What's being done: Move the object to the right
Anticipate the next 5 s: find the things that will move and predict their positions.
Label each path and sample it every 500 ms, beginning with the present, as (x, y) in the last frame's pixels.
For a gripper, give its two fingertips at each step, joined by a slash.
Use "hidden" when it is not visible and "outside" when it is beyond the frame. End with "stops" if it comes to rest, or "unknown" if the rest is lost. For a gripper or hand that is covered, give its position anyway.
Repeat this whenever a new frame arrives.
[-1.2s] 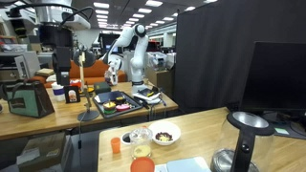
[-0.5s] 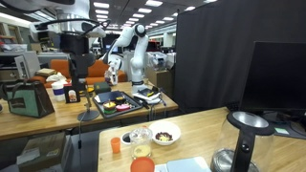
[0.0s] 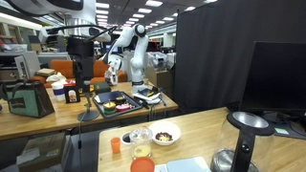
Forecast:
gripper: (87, 91)/(80, 88) (94, 89)/(87, 85) (127, 92)/(121, 87) (132, 95)/(127, 90) (134, 101)/(129, 95) (140, 113)/(138, 104) (144, 124)/(143, 115) (144, 127)/(142, 118) (143, 131)/(142, 121) (144, 133)/(143, 124) (144, 135)/(143, 129)

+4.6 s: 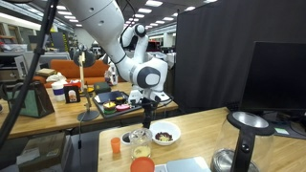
small orange object: hidden hidden hidden (146, 107) (134, 130) (120, 160) hidden hidden hidden hidden hidden
gripper: (144, 134)/(144, 124) (143, 135)/(143, 130) (145, 125)/(145, 121) (146, 109)/(146, 105) (139, 116)/(142, 112) (116, 163)/(127, 158) outside outside outside outside outside

